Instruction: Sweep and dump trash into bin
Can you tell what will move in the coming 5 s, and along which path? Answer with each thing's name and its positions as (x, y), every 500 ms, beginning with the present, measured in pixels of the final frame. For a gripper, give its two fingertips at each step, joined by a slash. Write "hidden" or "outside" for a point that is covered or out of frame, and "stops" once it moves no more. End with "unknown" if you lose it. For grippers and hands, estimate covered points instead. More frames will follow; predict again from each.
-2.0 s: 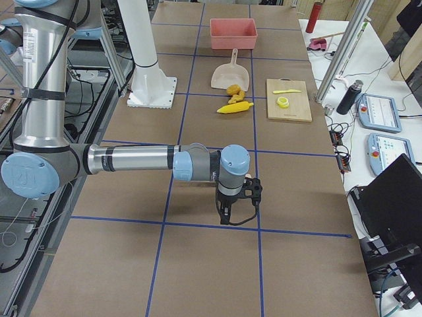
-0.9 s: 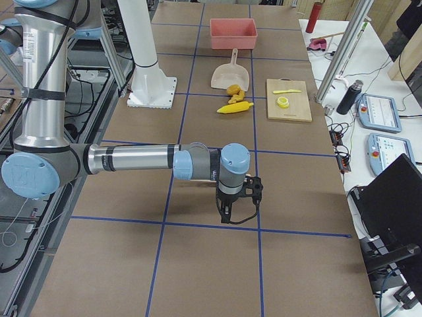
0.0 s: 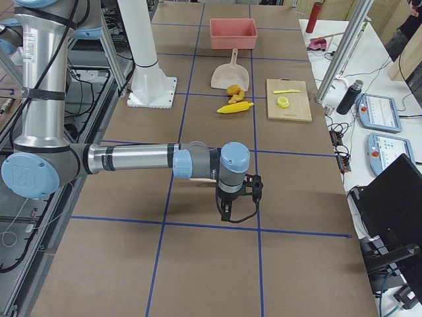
beige hand brush with black bristles: (224, 180) (224, 180) (224, 180) (224, 180) (224, 180) (224, 180) (224, 180) (224, 180) (225, 180) (226, 180) (231, 168)
robot's left gripper: outside outside outside outside (243, 1)/(239, 5) (248, 11)/(241, 15) (248, 22)/(237, 26) (242, 34)/(229, 36) (243, 40)/(230, 41) (245, 49)/(231, 49) (246, 56)/(233, 55)
robot's right gripper: (225, 195)/(225, 217) (229, 176)/(229, 198) (224, 150)/(222, 169) (213, 143)/(210, 161) (206, 158)/(204, 176) (205, 168)/(204, 185) (208, 172)/(208, 189) (205, 172)/(206, 188) (204, 176)/(204, 186) (204, 179)/(204, 184) (206, 174)/(206, 179)

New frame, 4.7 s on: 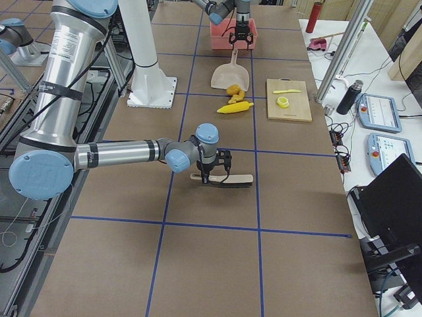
beige hand brush with black bristles: (226, 180) (235, 159) (243, 138) (241, 128) (234, 123) (228, 118) (225, 113) (223, 108) (223, 97) (224, 87) (224, 80)
yellow corn cob: (235, 108) (235, 108) (235, 108) (235, 108) (235, 108) (235, 108) (235, 105) (234, 101) (234, 94) (233, 86) (233, 81)
yellow-brown potato: (233, 90) hidden hidden hidden hidden (233, 90) (233, 90) (233, 89) (229, 83) (225, 77) (221, 73)
tan ginger root: (237, 98) (237, 98) (237, 98) (237, 98) (237, 98) (237, 98) (237, 97) (238, 95) (236, 89) (235, 82) (234, 76)
robot's left gripper: (246, 52)/(233, 52) (245, 58)/(232, 57) (244, 60)/(231, 60) (243, 61)/(230, 60) (242, 62)/(229, 62) stops
robot's right gripper: (205, 178)/(205, 183) (208, 165)/(208, 170) (221, 138)/(221, 143) (220, 119)/(221, 123) (209, 118)/(211, 121) (208, 118)/(209, 120) (209, 116)/(210, 118) (205, 109)/(206, 111) (206, 99)/(207, 102) (207, 86)/(207, 89) (206, 77)/(206, 80)

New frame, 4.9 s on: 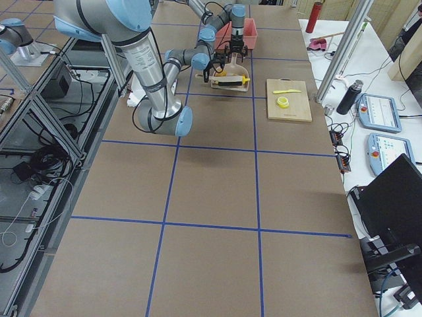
beige hand brush with black bristles: (224, 80) (225, 80) (226, 79) (231, 82) (233, 85) (231, 90) (229, 94) (224, 102) (219, 108) (225, 103) (226, 94)
yellow corn cob: (233, 81) (233, 80) (233, 78) (233, 78) (233, 80) (232, 87) (230, 95) (229, 99) (229, 99) (229, 97) (228, 90)
robot's right gripper: (206, 79)/(206, 82) (206, 70)/(206, 74) (206, 77)/(206, 80) (210, 79)/(209, 83) (216, 85)/(216, 89) (219, 86)/(219, 90) (216, 91)/(217, 94) (203, 103)/(204, 106) (200, 109)/(201, 112) (207, 104)/(208, 106) (209, 95)/(210, 98)

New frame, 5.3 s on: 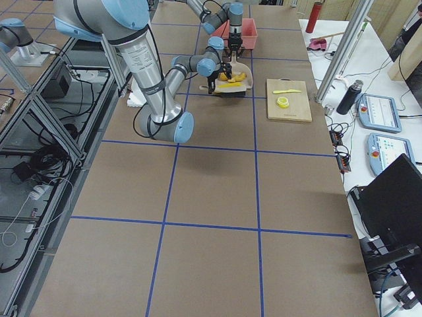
beige hand brush with black bristles: (227, 90) (231, 85) (234, 80) (237, 77) (239, 77) (240, 83) (240, 89) (239, 96) (236, 108) (230, 131) (224, 154)
beige dustpan: (234, 73) (234, 73) (234, 73) (234, 73) (233, 73) (233, 72) (233, 71) (236, 65) (241, 54) (243, 33) (245, 13)
yellow corn cob: (227, 85) (226, 83) (226, 82) (225, 82) (225, 81) (226, 79) (228, 77) (232, 70) (237, 57) (240, 36) (244, 15)
robot's left gripper: (235, 64)/(231, 64) (235, 64)/(231, 64) (235, 64)/(231, 64) (235, 64)/(231, 64) (235, 64)/(231, 64) (235, 64)/(230, 64) (234, 64)/(229, 64) (235, 62)/(230, 62) (236, 49)/(232, 50) (237, 26)/(233, 27) (233, 9)/(230, 10)
robot's right gripper: (209, 91)/(210, 94) (213, 86)/(214, 89) (215, 77)/(215, 80) (216, 72)/(216, 76) (218, 71)/(217, 75) (220, 75)/(219, 79) (221, 82)/(220, 86) (219, 89)/(219, 93) (210, 106)/(210, 110) (198, 146)/(198, 151) (200, 161)/(200, 165)

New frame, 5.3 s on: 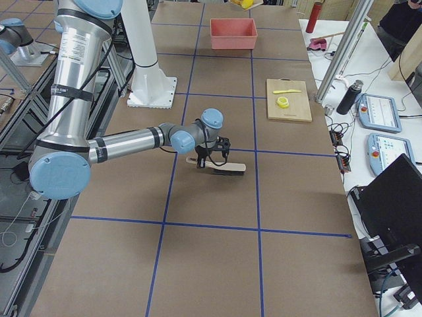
beige dustpan: (247, 1) (240, 2) (233, 3) (235, 3) (236, 3) (233, 5) (233, 8) (239, 16) (241, 33) (240, 57) (239, 73)
yellow corn cob: (247, 3) (240, 4) (233, 6) (236, 6) (239, 11) (242, 25) (245, 36) stops
yellow-brown potato: (235, 1) (230, 1) (224, 2) (227, 2) (230, 7) (232, 23) (234, 34) hidden hidden hidden (234, 34)
robot's left gripper: (227, 4)/(225, 5) (218, 3)/(215, 4) outside outside outside outside outside outside (242, 27)/(238, 28) (244, 50)/(237, 49) (247, 46)/(233, 45)
robot's right gripper: (199, 163)/(199, 168) (203, 163)/(203, 167) (203, 161)/(203, 169) (206, 156)/(205, 168) (225, 149)/(224, 166) (234, 164)/(236, 183) (232, 180)/(233, 202) (234, 185)/(233, 207) (233, 187)/(231, 209) (231, 190)/(231, 213) (229, 193)/(229, 215)

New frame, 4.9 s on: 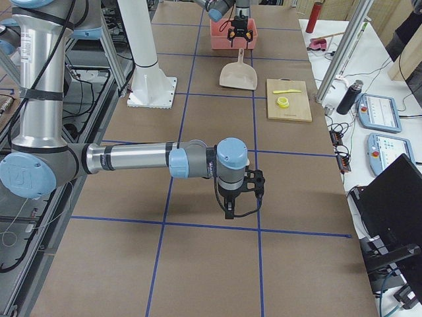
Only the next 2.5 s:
robot's left gripper: (246, 49)/(232, 48) (248, 30)/(235, 32) (239, 5)/(231, 10) outside outside outside

